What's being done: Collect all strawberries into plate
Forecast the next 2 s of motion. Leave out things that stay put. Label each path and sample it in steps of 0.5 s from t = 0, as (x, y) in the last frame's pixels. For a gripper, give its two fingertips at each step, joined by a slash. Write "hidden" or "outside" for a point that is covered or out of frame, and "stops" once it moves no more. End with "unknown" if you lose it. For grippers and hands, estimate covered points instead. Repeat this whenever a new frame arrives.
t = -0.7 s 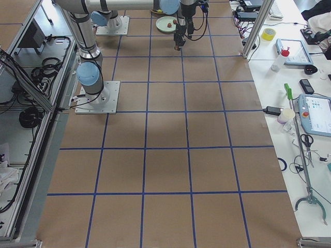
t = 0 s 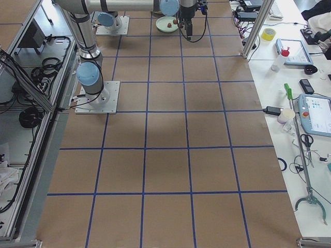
robot's left gripper: (180, 24)/(181, 27) (173, 18)/(173, 21) (172, 16)/(173, 20) outside/(181, 3) outside

